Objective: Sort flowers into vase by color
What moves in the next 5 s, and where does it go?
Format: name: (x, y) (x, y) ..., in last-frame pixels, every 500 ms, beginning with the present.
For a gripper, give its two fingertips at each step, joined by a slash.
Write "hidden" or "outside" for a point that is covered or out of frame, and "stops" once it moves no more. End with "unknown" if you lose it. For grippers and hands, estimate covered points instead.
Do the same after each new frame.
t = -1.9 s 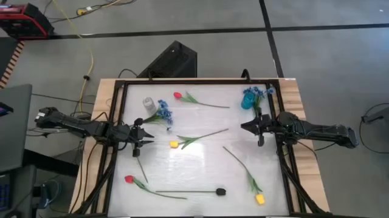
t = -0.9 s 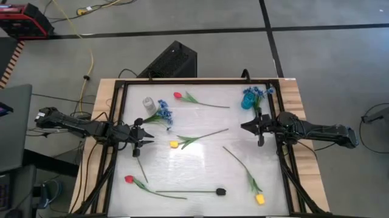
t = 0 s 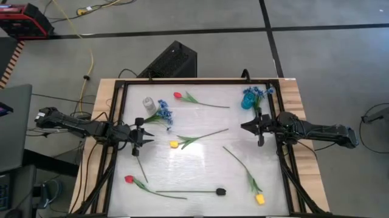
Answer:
robot's left gripper: (154, 137)/(154, 140) (157, 123)/(158, 127) (159, 119)/(159, 122) (179, 120)/(180, 123) (182, 122)/(183, 125) (180, 120)/(181, 124) (179, 115)/(180, 118) (179, 110)/(181, 116) (180, 107)/(182, 113) (180, 106)/(183, 113) (184, 113)/(186, 120)
robot's right gripper: (241, 127)/(241, 125) (241, 127)/(241, 125) (241, 127)/(241, 125) (241, 126)/(241, 124) (242, 121)/(242, 120) (228, 126)/(228, 124) (219, 112)/(219, 110) (231, 117)/(231, 115) (248, 111)/(249, 110) (260, 99)/(261, 99) (263, 109)/(270, 107)

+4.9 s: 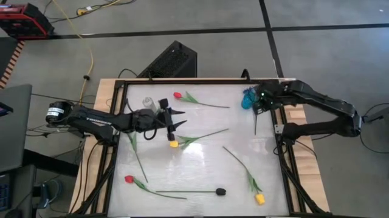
blue flower bunch: (258, 101) (258, 101) (257, 100) (256, 96) (259, 82) (262, 68) (263, 63) stops
robot's right gripper: (263, 106)/(268, 104) (254, 113)/(263, 111) (253, 117)/(261, 115) (261, 111)/(261, 111) (265, 89)/(266, 89) (252, 73)/(253, 73) (255, 77)/(256, 77) (254, 81)/(254, 81) (254, 80)/(255, 80) (256, 77)/(256, 77) (251, 78)/(252, 77)

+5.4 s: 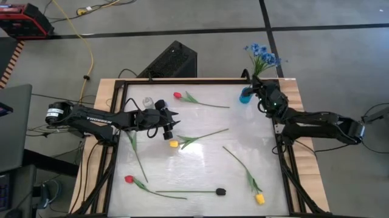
blue flower bunch: (261, 62) (258, 64) (249, 70) (246, 73) stops
blue flower bunch: (158, 117) (158, 117) (158, 117) (158, 117) (158, 117) (158, 117) (158, 117) (159, 116) (164, 119) (171, 123) (172, 124)
clear glass vase: (150, 106) (150, 106) (150, 106) (150, 106) (150, 106) (150, 106) (150, 106) (150, 106) (153, 106) (159, 107) (161, 106)
black tulip with leaves: (134, 147) (134, 147) (134, 147) (134, 147) (134, 147) (134, 147) (134, 147) (134, 147) (137, 149) (140, 151) (141, 151)
robot's left gripper: (178, 114)/(180, 120) (178, 114)/(180, 120) (178, 114)/(180, 120) (178, 114)/(180, 120) (169, 121)/(171, 127) (151, 124)/(155, 129) (147, 124)/(151, 129) (145, 121)/(148, 126) (148, 124)/(149, 127) (172, 132)/(172, 132) (161, 132)/(161, 132)
robot's right gripper: (253, 75)/(254, 75) (253, 75)/(254, 75) (247, 81)/(249, 80) (246, 90)/(252, 87) (242, 109)/(246, 105) (239, 123)/(240, 116) (239, 129)/(239, 121) (239, 129)/(239, 121) (239, 129)/(239, 121) (239, 129)/(239, 122) (239, 134)/(239, 127)

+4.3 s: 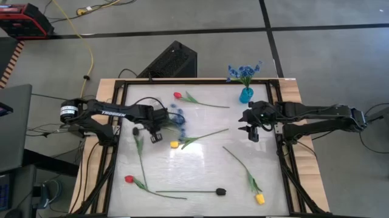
blue flower bunch: (171, 123) (172, 124) (173, 125) (173, 126) (174, 127) (173, 123) (171, 112) (170, 102) (188, 110) (191, 109) (190, 104)
robot's left gripper: (158, 130)/(158, 130) (172, 129)/(172, 129) (156, 126)/(156, 128) (159, 126)/(160, 133) (159, 127)/(160, 134) (162, 130)/(162, 130) (165, 106)/(165, 106) (167, 107)/(167, 107) (189, 119)/(189, 119) (192, 118)/(192, 119) (192, 113)/(192, 114)
robot's right gripper: (239, 129)/(239, 121) (239, 133)/(239, 126) (239, 135)/(239, 128) (239, 137)/(239, 130) (239, 137)/(239, 129) (239, 137)/(239, 129) (236, 136)/(236, 128) (224, 135)/(223, 127) (202, 133)/(201, 125) (192, 126)/(192, 117) (190, 118)/(190, 112)

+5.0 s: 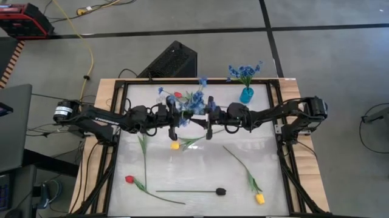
blue flower bunch: (190, 104) (211, 115) (215, 125) (216, 128) (216, 128) (219, 121) (222, 108) (240, 90) (273, 70) (277, 66) (272, 65)
robot's left gripper: (192, 113)/(192, 114) (188, 105)/(190, 112) (183, 108)/(186, 118) (184, 111)/(187, 121) (187, 117)/(189, 127) stops
robot's right gripper: (190, 118)/(190, 112) (198, 109)/(198, 108) (219, 112)/(219, 112) (230, 126)/(231, 124) (234, 135)/(237, 129) (233, 138)/(236, 132) (233, 129)/(234, 128) (242, 101)/(242, 100) (260, 83)/(261, 82) (262, 78)/(263, 78) (258, 77)/(259, 77)

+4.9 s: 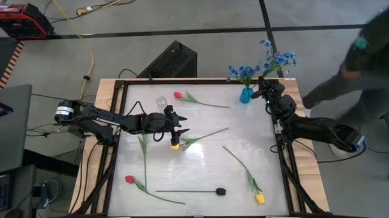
blue flower bunch: (245, 74) (245, 74) (244, 74) (243, 75) (240, 76) (235, 78) (238, 86) stops
blue flower bunch: (274, 65) (268, 66) (263, 67) (260, 69) (259, 71) (254, 73) (254, 77) stops
blue glass vase: (246, 96) (246, 95) (246, 95) (245, 95) (243, 96) (238, 97) (241, 101) stops
robot's left gripper: (187, 119)/(189, 129) (187, 120)/(189, 129) (187, 120)/(189, 129) (187, 120)/(189, 129) (187, 120)/(189, 129) (186, 120)/(189, 129) (186, 120)/(189, 129) (185, 121)/(187, 130) (186, 142)/(184, 152) (182, 172)/(178, 182) (153, 160)/(158, 168)
robot's right gripper: (259, 77)/(260, 77) (256, 78)/(256, 77) (252, 80)/(253, 80) (250, 83)/(251, 82) (245, 88)/(250, 85) (238, 94)/(243, 90) (243, 98)/(247, 92) (243, 108)/(247, 103) (239, 139)/(240, 133) (231, 162)/(231, 155) (228, 169)/(228, 162)

